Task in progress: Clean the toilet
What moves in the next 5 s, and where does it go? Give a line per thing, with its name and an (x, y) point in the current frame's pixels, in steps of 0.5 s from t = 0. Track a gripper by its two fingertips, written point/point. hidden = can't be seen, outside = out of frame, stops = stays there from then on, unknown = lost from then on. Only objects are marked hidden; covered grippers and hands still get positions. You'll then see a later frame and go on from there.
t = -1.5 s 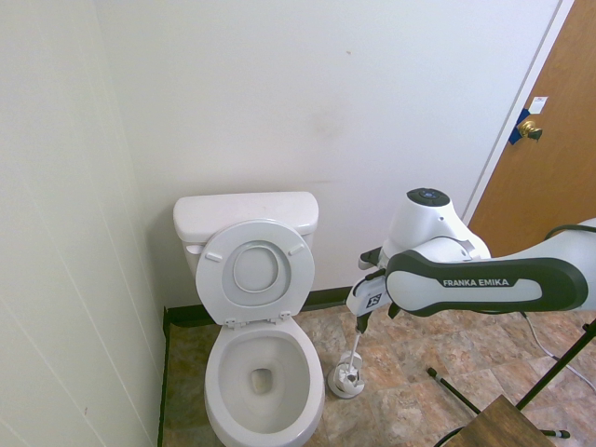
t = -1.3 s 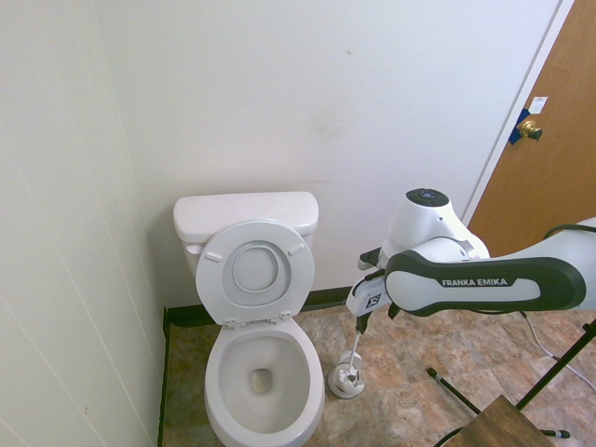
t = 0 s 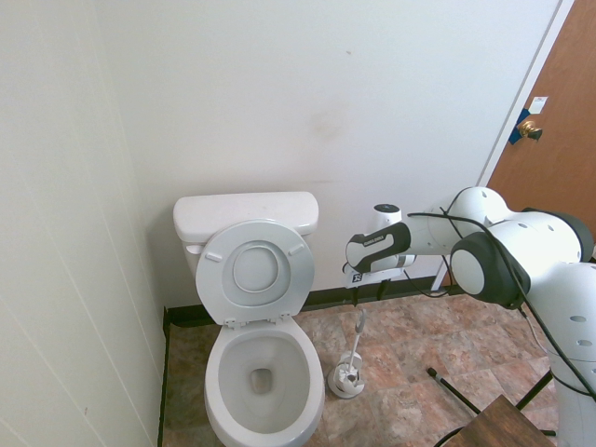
white toilet brush: (353, 355) (353, 355) (353, 355) (353, 355) (353, 355) (353, 355) (354, 355) (356, 357) (358, 362) (361, 362) (375, 352)
robot gripper: (355, 306)/(378, 300) (355, 313)/(377, 307) (355, 320)/(376, 315) (355, 325)/(374, 320) (356, 326)/(372, 322) (357, 327)/(369, 324) (360, 329)/(367, 327) (364, 336)/(370, 334) (368, 348)/(375, 346) (373, 349)/(380, 347) (387, 342)/(395, 338)

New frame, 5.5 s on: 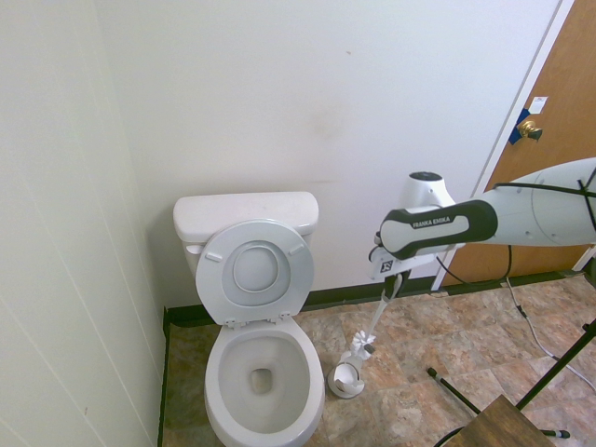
white toilet brush: (373, 322) (325, 316) (298, 328) (280, 340) (266, 344) (257, 346) (250, 357) (248, 366) (249, 370) (259, 375) (272, 384)
robot gripper: (387, 298)/(394, 295) (333, 293)/(339, 290) (307, 303)/(314, 299) (291, 314)/(296, 311) (274, 321)/(280, 318) (260, 329)/(264, 325) (247, 335)/(251, 330) (241, 345)/(246, 340) (244, 356)/(249, 352) (262, 366)/(268, 362) (285, 378)/(291, 373)

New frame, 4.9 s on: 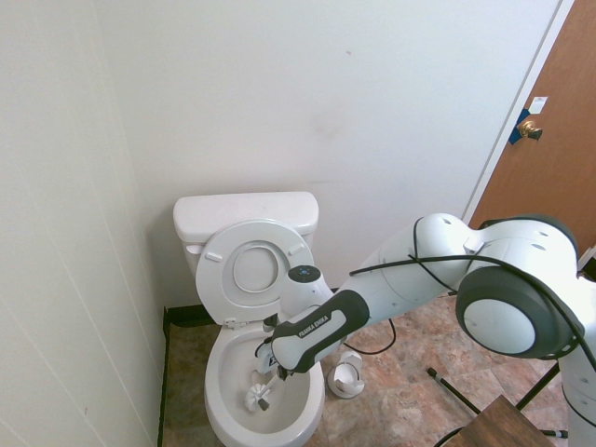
white toilet brush: (269, 386) (291, 372) (295, 349) (282, 340) (263, 341) (260, 344) (289, 319) (364, 308) (388, 331) (371, 346) (368, 348)
robot gripper: (282, 380)/(288, 375) (306, 363)/(313, 359) (309, 340)/(317, 336) (294, 322)/(301, 320) (272, 321)/(280, 319) (266, 326)/(272, 324) (296, 306)/(304, 302) (382, 293)/(390, 290) (406, 315)/(414, 313) (382, 324)/(390, 323) (378, 327)/(386, 327)

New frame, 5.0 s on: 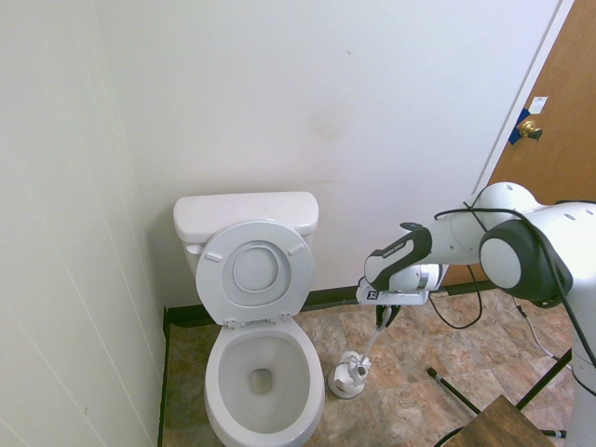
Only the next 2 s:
white toilet brush: (368, 348) (361, 353) (354, 358) stops
robot gripper: (378, 327)/(386, 327) (369, 332)/(376, 332) (359, 336)/(366, 336) (358, 332)/(365, 332) (357, 327)/(363, 327)

